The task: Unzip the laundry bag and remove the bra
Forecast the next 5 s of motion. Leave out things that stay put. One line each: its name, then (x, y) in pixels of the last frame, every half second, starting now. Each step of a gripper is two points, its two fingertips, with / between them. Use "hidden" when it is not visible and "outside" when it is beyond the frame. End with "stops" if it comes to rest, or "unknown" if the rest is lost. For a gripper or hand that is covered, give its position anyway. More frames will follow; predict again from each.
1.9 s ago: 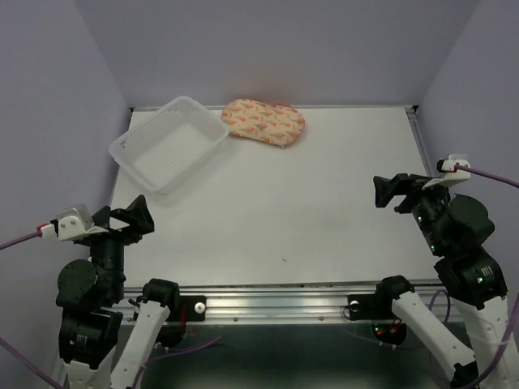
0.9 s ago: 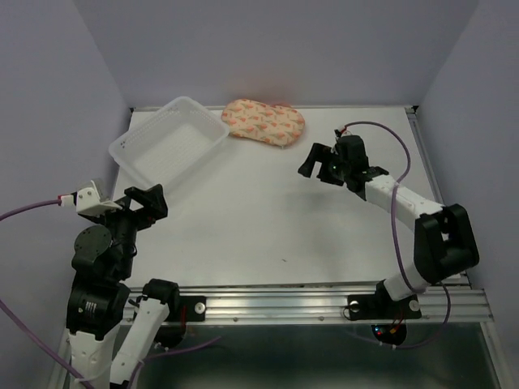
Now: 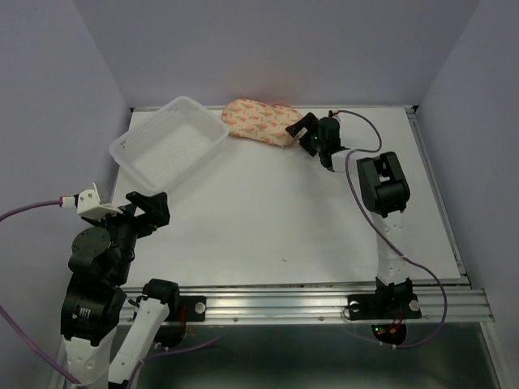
pink floral laundry bag: (263, 122) (274, 126) (317, 99) (309, 137) (285, 179) (273, 203) (273, 203) (283, 197) (295, 189) stops
robot's left gripper: (135, 200)/(166, 189) (132, 204)/(162, 193) (141, 196)/(170, 186) (150, 191)/(178, 182) (149, 193)/(178, 183) (174, 201)/(199, 191) (225, 212)/(247, 205) (252, 217)/(261, 215) (256, 200)/(277, 199) (275, 232)/(294, 233) (280, 230)/(291, 230)
robot's right gripper: (286, 127)/(300, 140) (304, 136)/(304, 136) (349, 101)/(349, 101) (324, 153)/(324, 153) (272, 212)/(285, 192) (262, 192)/(284, 175) (290, 184)/(312, 179) (303, 197)/(316, 196) (313, 202)/(328, 202) (308, 176)/(323, 175) (303, 182)/(318, 182)

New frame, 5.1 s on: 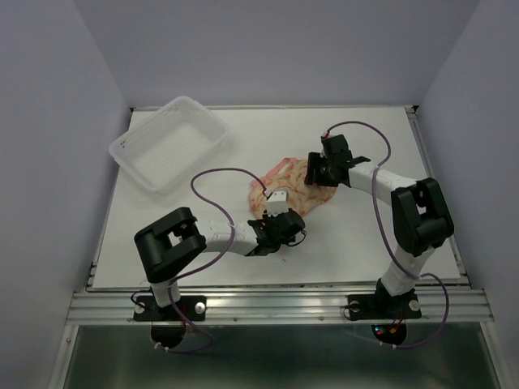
pink floral laundry bag: (292, 188) (291, 188) (290, 188) (286, 191) (285, 192) (292, 189) (294, 188) (295, 188) (308, 187) (311, 189) (313, 189)
robot's left gripper: (280, 229)/(291, 229) (279, 227)/(286, 226) (281, 225)/(281, 225) (266, 232)/(266, 232) (269, 233)/(269, 233) (281, 224)/(281, 224) (287, 223)/(287, 223) (288, 223)/(288, 223) (263, 227)/(263, 227) (258, 222)/(266, 221) (286, 222)/(301, 227)
robot's right gripper: (303, 182)/(317, 183) (302, 183)/(317, 184) (303, 185)/(317, 186) (305, 190)/(320, 190) (305, 188)/(320, 193) (300, 215)/(309, 227) (295, 209)/(299, 222) (295, 215)/(295, 215) (309, 207)/(309, 207) (313, 206)/(313, 206) (313, 207)/(313, 207)

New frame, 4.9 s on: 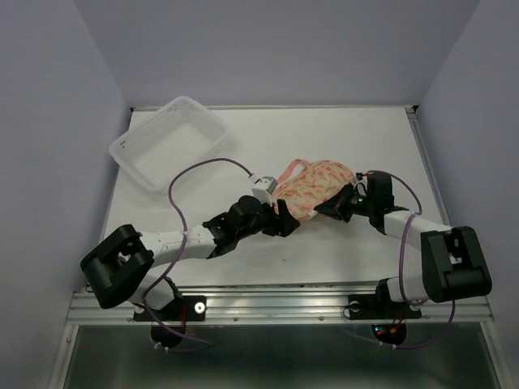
robot's left gripper: (283, 218)/(298, 223) (286, 226)/(299, 231) (286, 223)/(299, 227) (295, 222)/(302, 225) (299, 221)/(299, 221) (281, 224)/(281, 224) (276, 224)/(291, 225) (284, 222)/(296, 220) (287, 223)/(298, 218) (290, 220)/(298, 215) (294, 216)/(297, 213)

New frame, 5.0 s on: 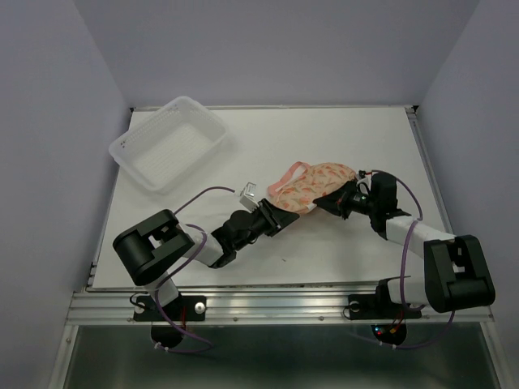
pink floral laundry bag: (312, 187) (312, 188) (310, 190) (302, 191) (303, 192) (316, 189) (322, 187) (314, 188) (295, 189) (277, 186) (279, 192)
robot's left gripper: (294, 216)/(297, 213) (294, 214)/(295, 214) (287, 218)/(287, 218) (267, 211)/(267, 211) (276, 215)/(276, 215) (304, 221)/(304, 221) (315, 217)/(315, 217) (297, 221)/(297, 221) (281, 216)/(281, 216) (276, 216)/(276, 216) (306, 215)/(306, 215)
robot's right gripper: (312, 201)/(312, 201) (312, 202)/(312, 202) (312, 205)/(312, 205) (312, 209)/(312, 209) (317, 196)/(330, 205) (317, 210)/(329, 227) (318, 208)/(323, 222) (319, 213)/(319, 213) (318, 206)/(318, 207) (321, 184)/(331, 200) (322, 195)/(330, 215)

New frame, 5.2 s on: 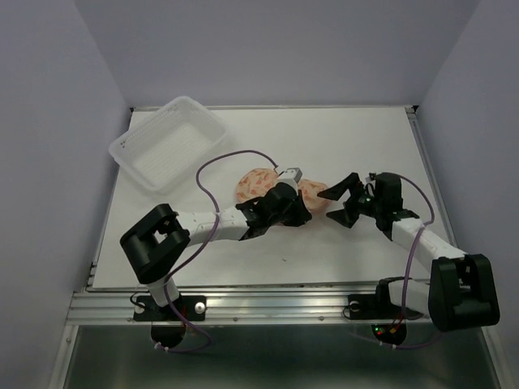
pink floral laundry bag: (283, 195) (285, 194) (288, 199) (296, 198) (307, 197) (323, 193) (331, 192) (324, 193) (301, 190) (315, 183) (319, 184)
robot's left gripper: (309, 215)/(309, 215) (311, 214)/(311, 214) (285, 218)/(285, 218) (260, 213)/(260, 213) (277, 208)/(277, 208) (310, 218)/(310, 218) (317, 218)/(317, 218) (287, 223)/(287, 223) (267, 221)/(267, 221) (306, 211)/(306, 211) (323, 218)/(323, 218)
robot's right gripper: (316, 194)/(324, 213) (312, 205)/(312, 205) (321, 205)/(321, 205) (330, 202)/(330, 202) (330, 185)/(338, 203) (320, 198)/(327, 218) (316, 210)/(316, 210) (323, 208)/(323, 208) (317, 185)/(325, 201) (324, 196)/(333, 214) (326, 201)/(332, 221)

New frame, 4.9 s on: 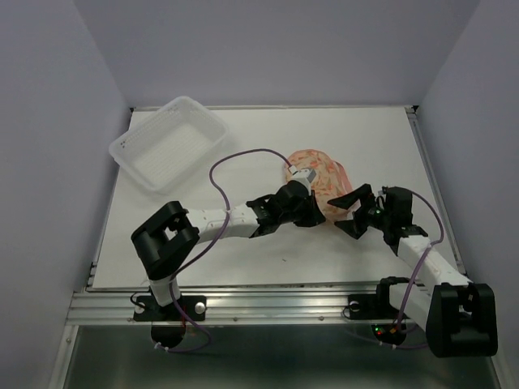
pink floral laundry bag: (319, 185) (319, 179) (315, 181) (304, 185) (294, 189) (288, 194) (288, 194) (288, 194) (288, 194) (300, 185) (310, 172)
robot's left gripper: (323, 218)/(323, 218) (327, 209)/(327, 209) (321, 215)/(321, 215) (289, 218)/(289, 218) (275, 212)/(278, 212) (242, 221)/(265, 219) (240, 209)/(265, 207) (258, 194)/(284, 195) (236, 209)/(261, 208) (227, 210)/(252, 207) (212, 206)/(237, 201)
robot's right gripper: (327, 201)/(333, 221) (324, 200)/(329, 221) (326, 209)/(327, 212) (321, 210)/(321, 210) (318, 204)/(323, 213) (325, 212)/(340, 223) (325, 201)/(339, 212) (321, 194)/(332, 207) (312, 197)/(319, 206) (323, 182)/(323, 182) (303, 164)/(303, 164)

